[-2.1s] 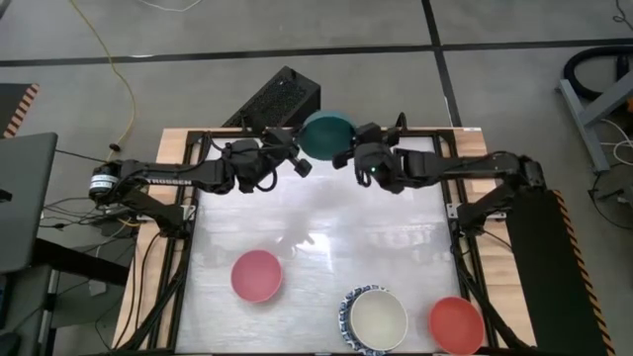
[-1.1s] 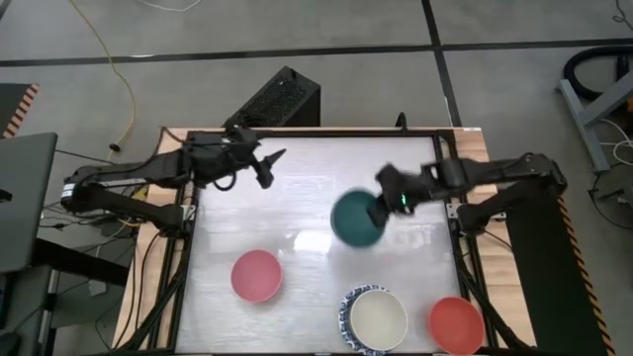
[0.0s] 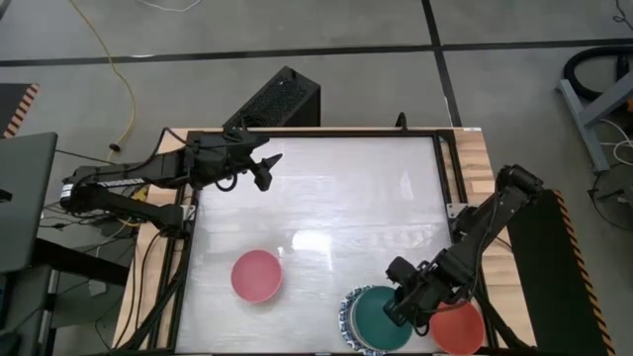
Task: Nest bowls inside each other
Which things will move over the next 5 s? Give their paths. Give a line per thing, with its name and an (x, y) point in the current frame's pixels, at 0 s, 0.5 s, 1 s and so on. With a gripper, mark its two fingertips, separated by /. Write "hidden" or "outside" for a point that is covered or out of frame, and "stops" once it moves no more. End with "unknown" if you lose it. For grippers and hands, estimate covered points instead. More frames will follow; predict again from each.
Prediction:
teal bowl: (383, 318) (382, 318) (379, 321) (380, 318) (380, 318) (380, 318) (380, 318) (380, 318) (374, 318) (369, 318) (367, 317)
red bowl: (456, 325) (456, 325) (456, 325) (456, 325) (456, 325) (456, 325) (456, 325) (456, 325) (433, 304) (411, 283) (379, 253)
white bowl: (379, 319) (379, 319) (379, 319) (379, 319) (379, 319) (379, 319) (379, 319) (379, 319) (373, 319) (368, 319) (366, 318)
robot's right gripper: (397, 301)/(397, 301) (396, 302)/(397, 301) (392, 309)/(397, 303) (396, 306)/(402, 297) (421, 301)/(426, 291) (450, 304)/(451, 291) (448, 303)/(448, 290) (446, 304)/(445, 292) (441, 298)/(441, 297) (424, 271)/(424, 271) (396, 230)/(397, 229)

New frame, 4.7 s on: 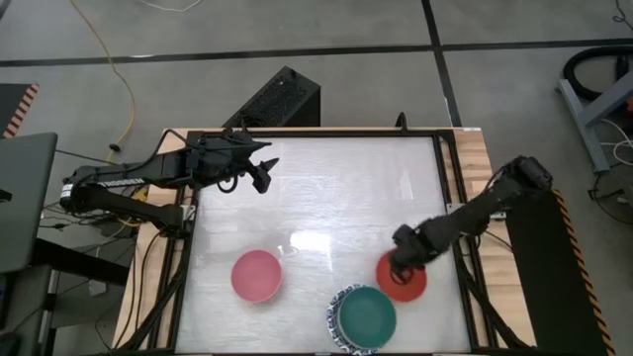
red bowl: (402, 275) (364, 239) (359, 257) (364, 290) (368, 315) stops
robot's left gripper: (267, 143)/(278, 157) (266, 146)/(277, 160) (266, 146)/(277, 160) (268, 149)/(278, 164) (266, 151)/(276, 166) (267, 155)/(277, 170) (266, 176)/(272, 191) (257, 216)/(258, 233) (249, 234)/(250, 250) (245, 246)/(246, 261) (246, 253)/(247, 256)
robot's right gripper: (415, 257)/(416, 257) (380, 218)/(381, 217) (358, 253)/(358, 252) (365, 294)/(365, 293) (372, 291)/(372, 290) (376, 291)/(377, 288) (374, 294)/(376, 283) (376, 287)/(379, 274) stops

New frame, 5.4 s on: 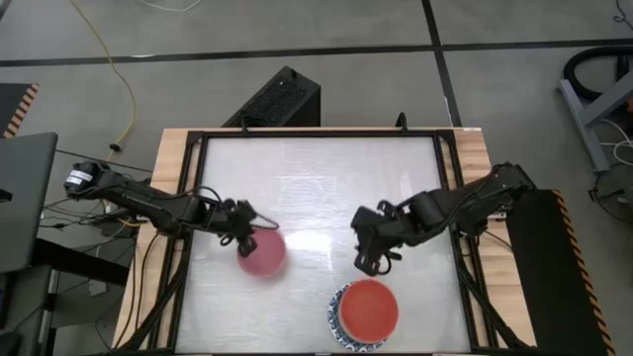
pink bowl: (261, 251) (289, 160) (286, 141) (289, 136) (294, 135) (300, 141) (307, 152) (327, 196) (350, 249) (373, 302) (372, 306)
robot's left gripper: (255, 234)/(255, 234) (268, 148)/(268, 148) (260, 123)/(260, 123) (265, 120)/(265, 120) (270, 120)/(270, 120) (275, 122)/(275, 122) (283, 129)/(292, 140) (270, 130)/(283, 147) (260, 136)/(272, 152) (265, 143)/(276, 158) (265, 144)/(276, 159)
robot's right gripper: (357, 252)/(362, 239) (336, 176)/(347, 166) (322, 148)/(334, 137) (307, 140)/(320, 130) (314, 133)/(327, 124) (321, 126)/(323, 125) (325, 132)/(325, 132) (347, 174)/(347, 174) (369, 262)/(369, 262) (383, 280)/(383, 280) (385, 287)/(385, 286)

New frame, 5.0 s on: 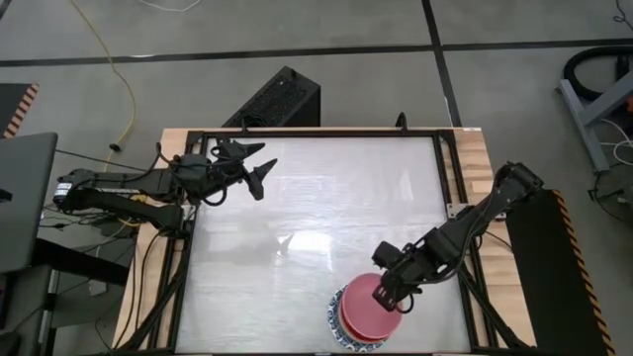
robot's left gripper: (265, 144)/(276, 159) (265, 144)/(276, 159) (268, 147)/(278, 161) (269, 149)/(279, 164) (275, 163)/(281, 178) (263, 168)/(264, 184) (240, 155)/(236, 170) (232, 144)/(232, 162) (196, 146)/(191, 164) (210, 161)/(207, 177) (232, 183)/(229, 197)
robot's right gripper: (385, 287)/(385, 286) (382, 291)/(385, 288) (378, 297)/(382, 289) (381, 294)/(387, 284) (369, 276)/(374, 262) (349, 253)/(356, 238) (367, 234)/(370, 217) (386, 240)/(373, 220) (422, 179)/(413, 162) (435, 177)/(429, 162) (424, 188)/(419, 176)

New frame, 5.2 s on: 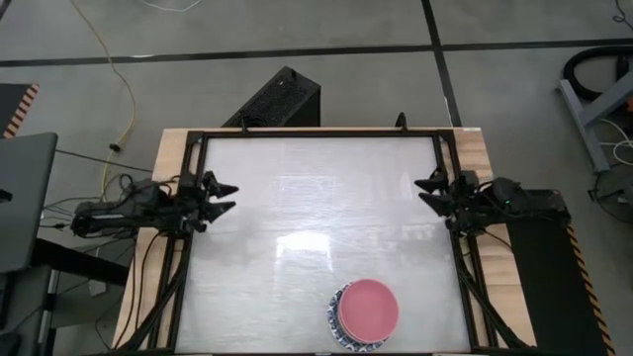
robot's left gripper: (237, 189)/(235, 203) (249, 201)/(246, 214) (249, 201)/(246, 215) (245, 234)/(235, 250) (248, 229)/(239, 244) stops
robot's right gripper: (414, 194)/(411, 181) (399, 210)/(397, 197) (395, 214)/(395, 201) stops

